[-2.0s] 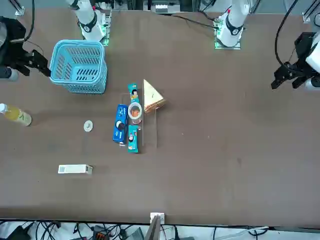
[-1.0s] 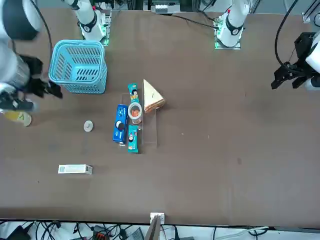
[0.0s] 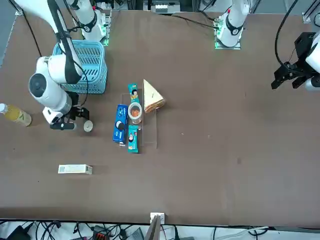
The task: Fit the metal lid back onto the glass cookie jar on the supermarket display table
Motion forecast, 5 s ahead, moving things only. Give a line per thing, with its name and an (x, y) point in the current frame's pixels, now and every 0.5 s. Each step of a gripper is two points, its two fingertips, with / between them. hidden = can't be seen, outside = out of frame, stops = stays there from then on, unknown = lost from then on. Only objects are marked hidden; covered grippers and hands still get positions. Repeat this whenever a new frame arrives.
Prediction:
round metal lid: (89, 126) (89, 126) (89, 126) (89, 126) (89, 126) (88, 126) (86, 125) (84, 125) (92, 120) (114, 112) (130, 111)
left gripper: (89, 119)/(74, 119) (91, 122)/(78, 122) (94, 125)/(82, 125) (94, 127)/(83, 127) (94, 127)/(84, 127) (92, 127)/(83, 126) (90, 126)/(81, 125) (88, 125)/(79, 124) (97, 120)/(88, 118) (119, 114)/(110, 110) (134, 113)/(126, 109)

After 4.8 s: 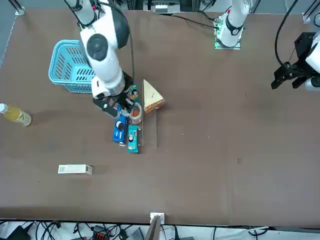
round metal lid: (127, 110) (133, 112) (135, 113) stops
left gripper: (131, 112)/(123, 108) (137, 113)/(129, 110) (139, 113)/(131, 110) stops

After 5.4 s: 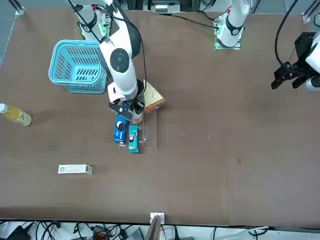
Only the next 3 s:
left gripper: (140, 113)/(132, 110) (140, 113)/(130, 109) (139, 113)/(129, 109) (122, 107)/(109, 101) (94, 95)/(77, 89) (60, 67)/(40, 65) (51, 55)/(28, 55)

